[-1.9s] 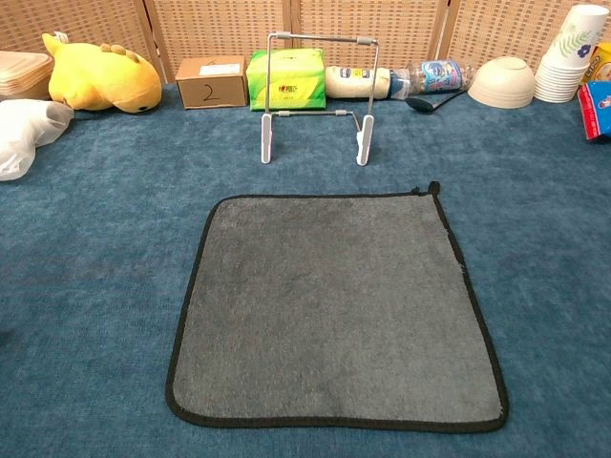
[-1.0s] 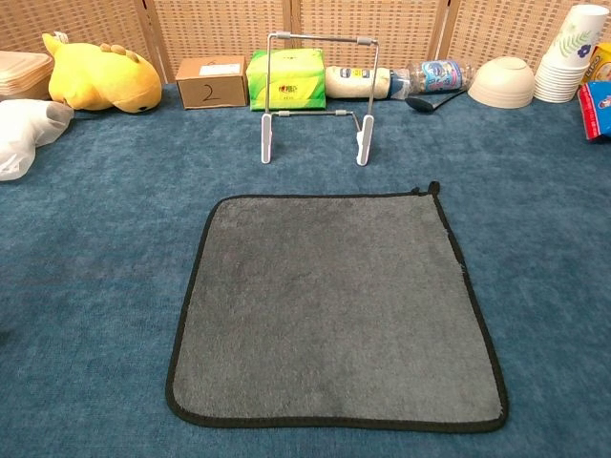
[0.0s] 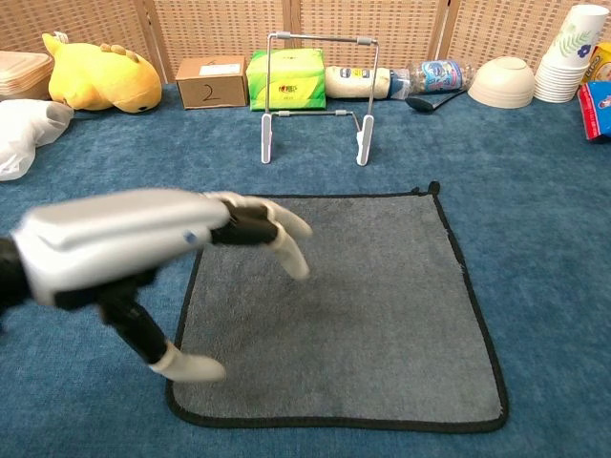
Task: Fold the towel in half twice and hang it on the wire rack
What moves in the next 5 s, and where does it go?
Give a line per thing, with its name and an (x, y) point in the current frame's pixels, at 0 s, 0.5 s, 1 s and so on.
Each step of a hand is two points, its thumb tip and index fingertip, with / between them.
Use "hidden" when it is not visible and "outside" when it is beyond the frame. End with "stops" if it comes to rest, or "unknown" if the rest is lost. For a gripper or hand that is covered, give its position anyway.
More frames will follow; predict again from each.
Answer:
gray and blue towel: (334, 311) (334, 311) (334, 311) (334, 311) (334, 310) (336, 306) (338, 302) (336, 299) (331, 288) (326, 265) (328, 247)
left robot hand: (222, 372)/(303, 275) (284, 431)/(365, 331) (319, 446)/(390, 348) (328, 439)/(395, 343) (335, 432)/(400, 337) (342, 402)/(397, 319) (343, 381)/(370, 333) (338, 355)/(338, 331) (335, 306)/(326, 286) (328, 247)/(319, 229) (327, 211)/(319, 197)

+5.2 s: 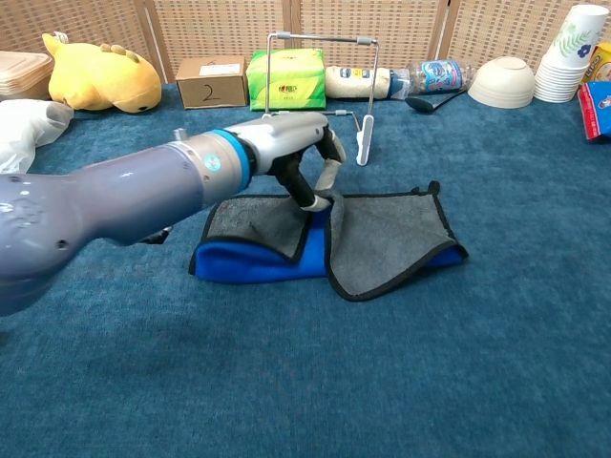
left robot hand: (328, 203)/(321, 191) (348, 225)/(341, 215) (343, 217)/(334, 204) (341, 212)/(335, 198) (340, 207)/(369, 136) (332, 196)/(366, 117) (318, 212)/(351, 139) (280, 229)/(308, 187) (271, 243)/(292, 209) (286, 243)/(290, 222) (279, 231)/(269, 216)

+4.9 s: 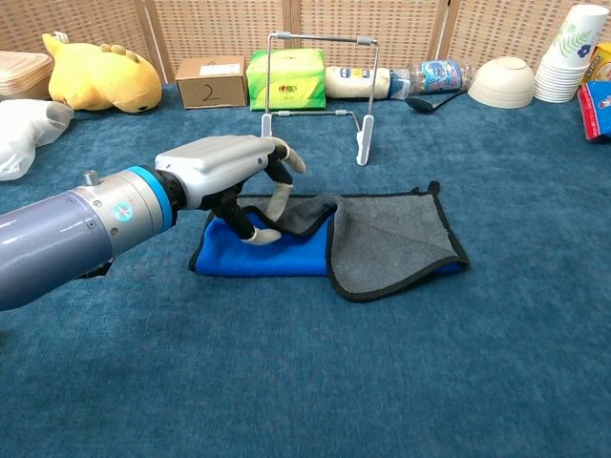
left robot hand: (280, 235)/(271, 219) (274, 217)/(259, 206) (267, 196)/(252, 188) (266, 194)/(258, 181) (257, 193)/(269, 159) (248, 196)/(268, 142) (251, 190)/(273, 130) (237, 189)/(264, 121) (97, 184)/(126, 117) outside outside
right robot hand: outside outside outside outside outside outside outside outside outside (526, 255)/(458, 156) (454, 271)/(387, 180)

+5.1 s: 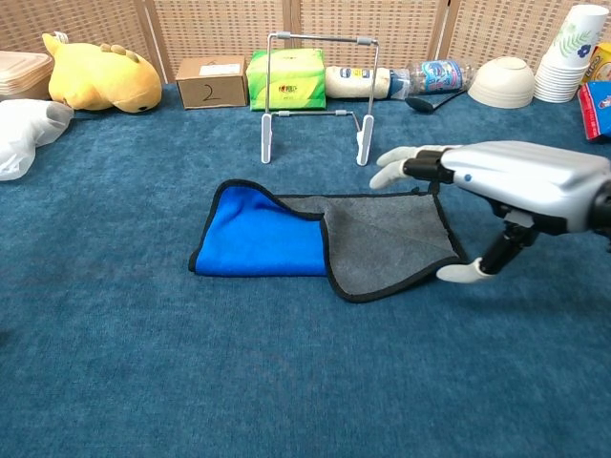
right robot hand: (439, 274)/(372, 185) (414, 280)/(346, 194) (420, 273)/(349, 188) (436, 277)/(363, 191) (427, 275)/(355, 190) (403, 268)/(335, 183) (411, 254)/(355, 177) (422, 259)/(366, 182) (411, 279)/(350, 203) (409, 282)/(344, 210) (387, 284)/(319, 211)

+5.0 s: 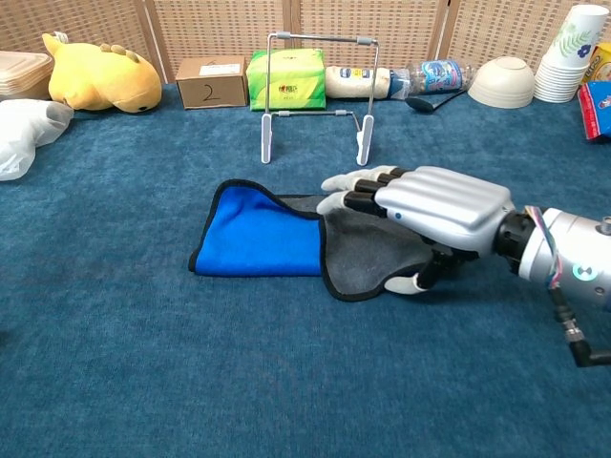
right robot hand: (387, 284)/(319, 211) (377, 271)/(321, 205) (390, 249)/(365, 216) (405, 226)/(384, 191) (422, 205)/(398, 155) (444, 197)/(414, 148) (477, 193)/(445, 141) (496, 196)/(460, 147) (453, 222)/(413, 180) (416, 251)/(377, 217) (427, 263)/(394, 239)

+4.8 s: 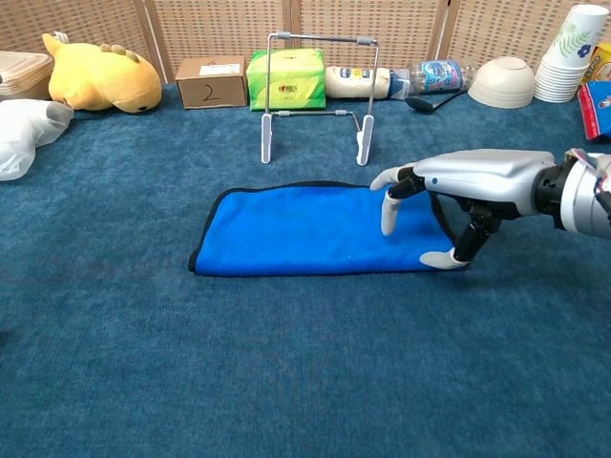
left robot hand: outside outside outside outside outside outside outside (0, 171)/(13, 104) (0, 179)/(23, 115) (23, 190)/(61, 130) (93, 206)/(145, 154)
right robot hand: (422, 259)/(387, 233) (435, 270)/(404, 248) (440, 267)/(407, 246) (450, 268)/(417, 247) (454, 273)/(422, 251) (454, 270)/(423, 247) (465, 238)/(431, 213) (498, 191)/(460, 149) (565, 140)/(528, 77) (609, 119)/(576, 53) outside

